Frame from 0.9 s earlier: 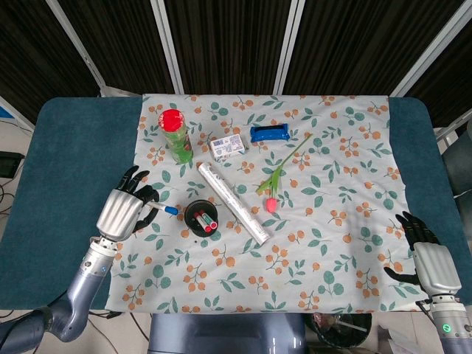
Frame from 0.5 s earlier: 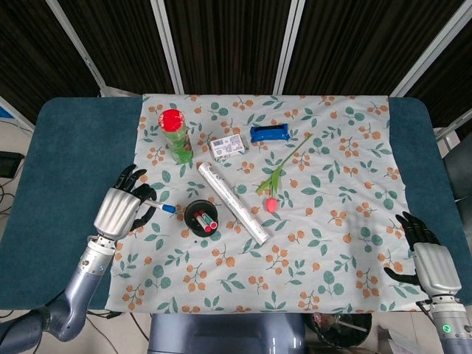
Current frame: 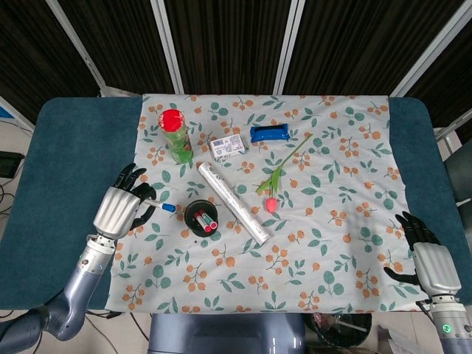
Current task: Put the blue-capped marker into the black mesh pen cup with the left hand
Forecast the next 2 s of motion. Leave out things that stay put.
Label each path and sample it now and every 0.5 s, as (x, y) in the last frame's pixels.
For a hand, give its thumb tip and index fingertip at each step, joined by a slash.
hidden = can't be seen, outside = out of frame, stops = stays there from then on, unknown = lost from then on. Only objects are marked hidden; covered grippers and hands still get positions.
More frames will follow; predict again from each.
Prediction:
blue-capped white marker: (155, 203) (162, 205) (190, 211) (209, 210) (209, 214)
left hand: (153, 206)/(154, 197) (161, 209)/(162, 198) (192, 219)/(194, 206) (211, 218)/(215, 205) (212, 222)/(217, 198)

